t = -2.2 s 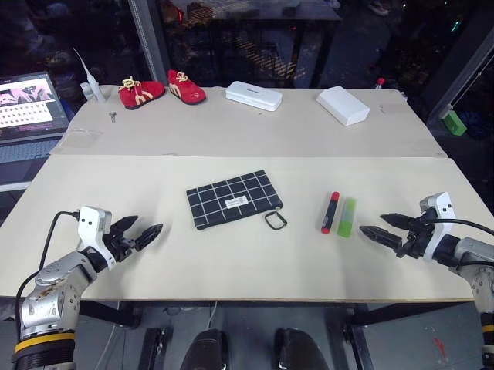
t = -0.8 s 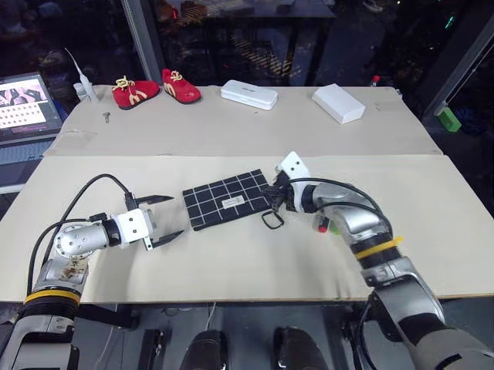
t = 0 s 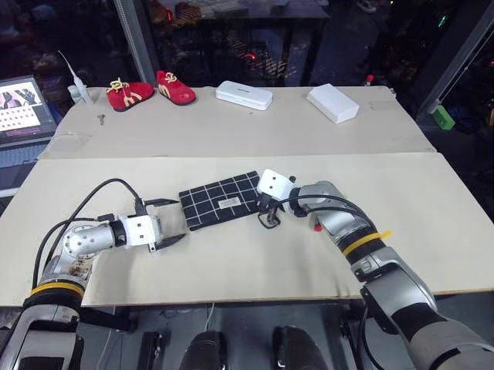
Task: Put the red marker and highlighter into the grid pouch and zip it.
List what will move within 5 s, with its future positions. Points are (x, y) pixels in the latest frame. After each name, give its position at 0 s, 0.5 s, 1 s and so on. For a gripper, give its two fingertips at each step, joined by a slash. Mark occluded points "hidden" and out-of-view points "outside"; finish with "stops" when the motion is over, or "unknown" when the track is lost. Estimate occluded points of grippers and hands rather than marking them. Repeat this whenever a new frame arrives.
black grid pouch: (230, 200) (230, 200) (229, 199) (224, 196) (217, 191) (220, 190) (221, 189) (221, 187) (224, 187) (232, 187) (233, 187)
left gripper: (180, 202)/(187, 234) (193, 192)/(203, 225) (200, 200)/(207, 221) (208, 212)/(209, 216) (204, 209)/(206, 213) (210, 209)/(213, 213) (213, 209)/(215, 214) (212, 207)/(214, 212) (213, 205)/(216, 210) (218, 203)/(220, 208) (219, 206)/(222, 211)
right gripper: (255, 200)/(259, 194) (256, 200)/(259, 194) (256, 199)/(260, 194) (261, 188)/(267, 182) (273, 172)/(288, 162) (262, 188)/(279, 180) (258, 187)/(269, 181) (255, 187)/(259, 184) (236, 197)/(240, 194) (223, 212)/(228, 205) (260, 227)/(268, 213)

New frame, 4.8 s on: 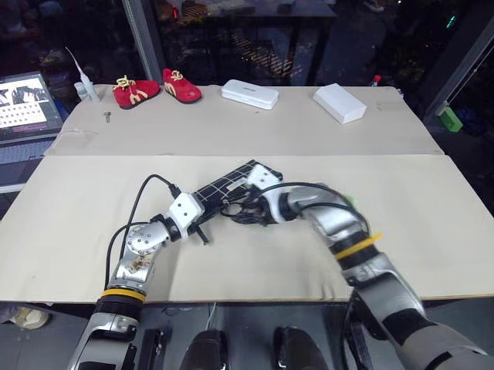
black grid pouch: (234, 187) (233, 188) (234, 189) (234, 190) (234, 190) (232, 190) (228, 190) (234, 192) (237, 192) (240, 194) (243, 196)
red and black marker: (327, 211) hidden (327, 211) (326, 211) (320, 209) (317, 208) (326, 211) stops
green highlighter: (343, 216) hidden (343, 216) (343, 216) (341, 214) (334, 204) (307, 163) (287, 189) (270, 195) hidden hidden
left gripper: (221, 203)/(223, 208) (218, 208)/(221, 213) (218, 210)/(221, 214) (218, 210)/(221, 215) (218, 210)/(220, 215) (217, 210)/(219, 215) (215, 207)/(217, 212) (217, 209)/(219, 213) (220, 211)/(222, 215) (223, 212)/(225, 216) (226, 212)/(229, 217)
right gripper: (229, 218)/(237, 206) (288, 227)/(299, 214) (321, 215)/(338, 208) (333, 213)/(352, 208) (332, 217)/(347, 214) (329, 212)/(338, 207) (308, 173)/(316, 162) (290, 196)/(294, 183) (270, 200)/(273, 189) (256, 204)/(260, 188) (263, 203)/(268, 180)

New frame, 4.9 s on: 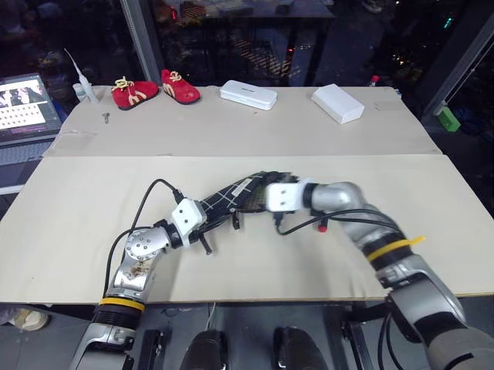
black grid pouch: (243, 196) (244, 196) (244, 197) (245, 198) (249, 199) (252, 200) (254, 201) (256, 202) (257, 203) stops
red and black marker: (326, 211) (328, 212) (329, 213) (327, 213) (311, 209) (295, 204) (280, 203) hidden hidden hidden hidden
left gripper: (226, 212)/(228, 217) (227, 213)/(229, 217) (228, 214)/(230, 218) (229, 214)/(231, 219) (231, 214)/(234, 219) (234, 214)/(236, 219) (236, 214)/(238, 219) (236, 215)/(238, 219) (235, 215)/(238, 220) (237, 214)/(239, 219) (239, 213)/(242, 218)
right gripper: (258, 203)/(262, 178) (282, 206)/(288, 189) (307, 210)/(314, 200) (319, 210)/(324, 205) (302, 208)/(306, 202) (285, 206)/(288, 199) (274, 207)/(277, 197) (292, 211)/(299, 194) (310, 215)/(320, 190) (266, 235)/(279, 217) (235, 229)/(250, 214)

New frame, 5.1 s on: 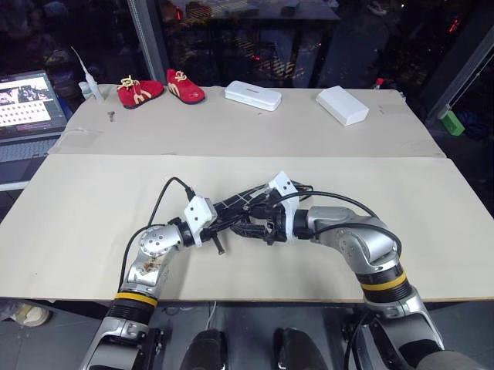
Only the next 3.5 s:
black grid pouch: (260, 202) (261, 202) (265, 203) (268, 203) (265, 202) (287, 213) (284, 219) (284, 219)
left gripper: (240, 213)/(242, 217) (240, 213)/(242, 217) (241, 214)/(243, 218) (243, 214)/(245, 218) (240, 213)/(242, 217) (260, 215)/(260, 220) (269, 208)/(272, 242) (171, 193)/(191, 197)
right gripper: (230, 227)/(245, 212) (243, 222)/(249, 216) (286, 213)/(289, 209) (330, 210)/(333, 207) (320, 221)/(333, 210) (354, 239)/(367, 225) (352, 242)/(367, 229) (367, 216)/(383, 210)

